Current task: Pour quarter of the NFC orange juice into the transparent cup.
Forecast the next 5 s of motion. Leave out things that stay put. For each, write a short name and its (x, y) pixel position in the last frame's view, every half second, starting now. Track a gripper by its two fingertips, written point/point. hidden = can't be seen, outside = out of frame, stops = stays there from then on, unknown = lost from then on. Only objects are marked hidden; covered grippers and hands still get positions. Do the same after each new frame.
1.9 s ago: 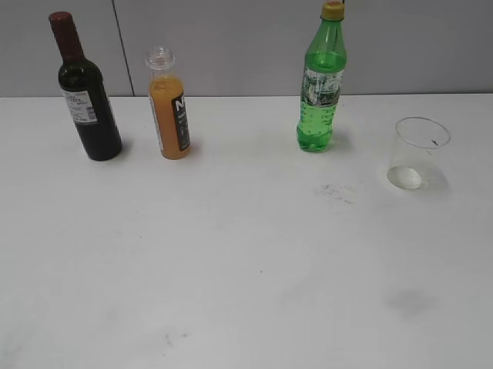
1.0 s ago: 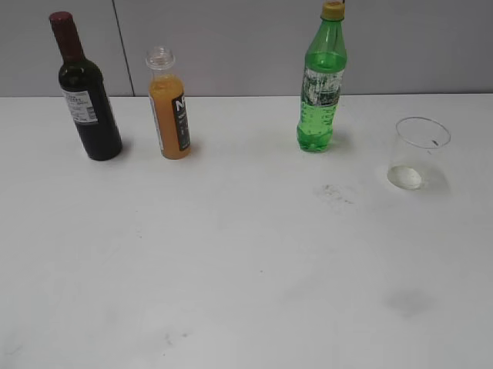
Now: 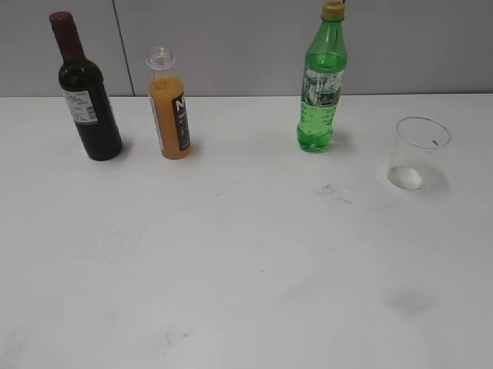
transparent cup: (417, 152) (417, 152) (417, 152) (417, 152) (417, 152) (417, 152) (417, 152) (417, 152) (413, 150) (412, 150) (414, 143)
robot's right gripper: outside outside (427, 153)/(478, 145) (438, 174)/(490, 172) (427, 216)/(474, 216) (401, 170)/(444, 171) (395, 169)/(438, 171) (387, 177)/(433, 180) (380, 173)/(423, 176) (382, 163)/(424, 169) (384, 162)/(420, 167)

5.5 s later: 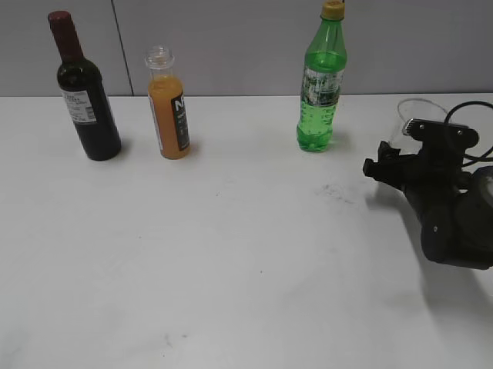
transparent cup: (416, 135) (320, 152) (270, 163) (219, 163) (216, 183) (215, 194) stops
robot's right gripper: (386, 147)/(421, 150) (295, 175)/(320, 154) (242, 199)/(259, 167) (196, 194)/(210, 165) (201, 230)/(213, 199) (225, 243)/(232, 208) (281, 191)/(291, 163) (391, 37)/(426, 6) outside outside outside

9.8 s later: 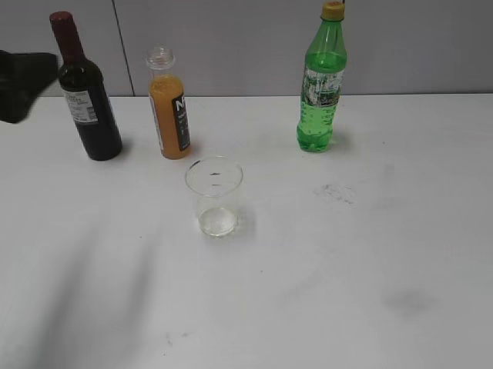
NFC orange juice bottle: (169, 107) (169, 107) (169, 107) (169, 107) (169, 107) (170, 107) (164, 110) (141, 114) (118, 119) (126, 128) (133, 137)
robot's left gripper: (16, 56)/(75, 73) (117, 105)/(162, 120) (138, 128)/(173, 141) (153, 124)/(188, 137) (165, 121)/(198, 133) (174, 120)/(206, 132) (191, 123)/(212, 134) (164, 120)/(188, 132) (118, 128)/(147, 149) (120, 136)/(142, 165) (117, 130)/(134, 161)

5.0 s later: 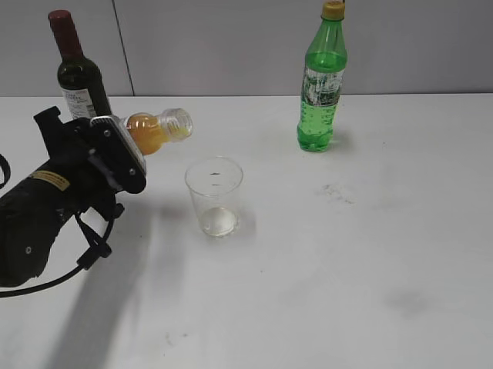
NFC orange juice bottle: (133, 137) (139, 138) (142, 143) (147, 149) (143, 144) (143, 144) (143, 143) (142, 139) (141, 137) (139, 125) (135, 92)
robot's left gripper: (117, 130)/(134, 161) (129, 126)/(142, 159) (130, 127)/(140, 159) (136, 133)/(144, 165) (129, 127)/(138, 159) (129, 127)/(138, 159) (129, 125)/(137, 157) (127, 121)/(136, 153) (127, 120)/(135, 152) (129, 122)/(152, 151) (142, 111)/(175, 124)

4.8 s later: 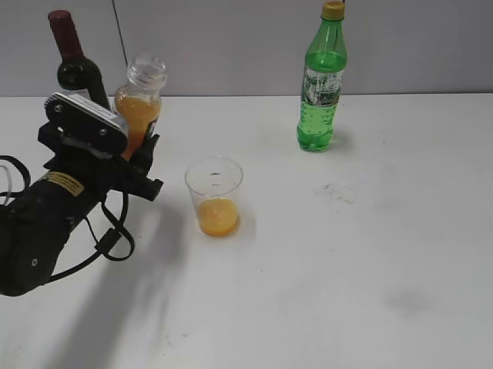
NFC orange juice bottle: (137, 116) (132, 67) (149, 112) (170, 118) stops
robot's left gripper: (132, 126)/(164, 146) (144, 92)/(175, 100) (161, 127)/(188, 133) (181, 132)/(207, 141) (174, 119)/(211, 132) (161, 70)/(203, 83) (144, 16)/(190, 29) outside outside outside outside

